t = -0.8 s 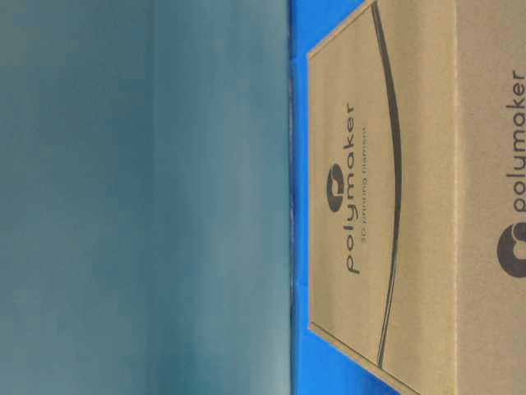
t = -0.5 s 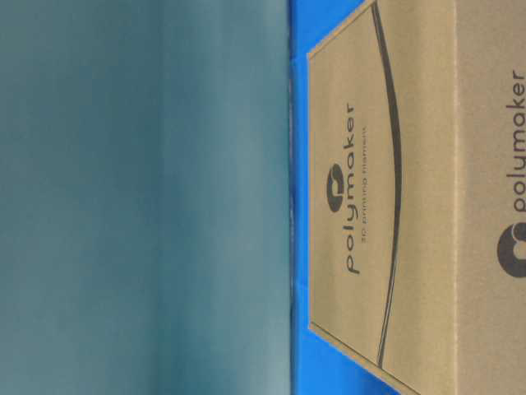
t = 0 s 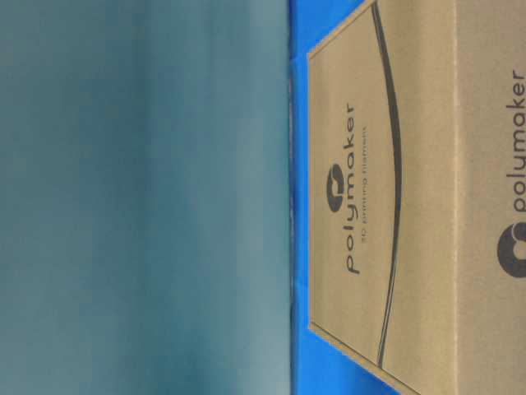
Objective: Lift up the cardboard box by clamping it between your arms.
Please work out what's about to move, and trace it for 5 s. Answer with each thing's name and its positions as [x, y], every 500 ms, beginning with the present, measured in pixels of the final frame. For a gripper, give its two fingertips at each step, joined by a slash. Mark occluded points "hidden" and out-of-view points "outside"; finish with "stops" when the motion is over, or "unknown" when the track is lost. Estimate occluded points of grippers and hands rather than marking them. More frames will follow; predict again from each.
brown Polymaker cardboard box: [427, 196] [427, 196] [427, 196] [427, 196] [428, 198] [419, 196] [281, 196] [105, 181] [6, 171] [10, 171] [88, 184]
left black gripper: outside outside outside [378, 363]/[394, 379] [379, 360]/[396, 377] [365, 357]/[379, 375] [221, 360]/[223, 380] outside outside outside outside
right black gripper: outside outside outside [378, 12]/[393, 0] [379, 23]/[395, 7] [369, 24]/[383, 6] [236, 16]/[240, 1] outside outside outside outside

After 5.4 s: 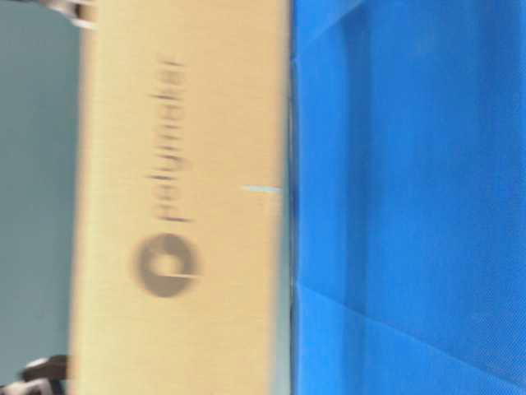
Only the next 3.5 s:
brown Polymaker cardboard box: [181, 199] [350, 197] [415, 201] [425, 200] [424, 197] [422, 194] stops
left black gripper: [130, 360]/[128, 380] [267, 365]/[277, 387] [345, 365]/[361, 386] [369, 363]/[387, 385] outside outside outside outside
right black gripper: [168, 20]/[168, 2] [284, 18]/[292, 1] [354, 23]/[368, 4] [375, 27]/[391, 9] outside outside outside outside

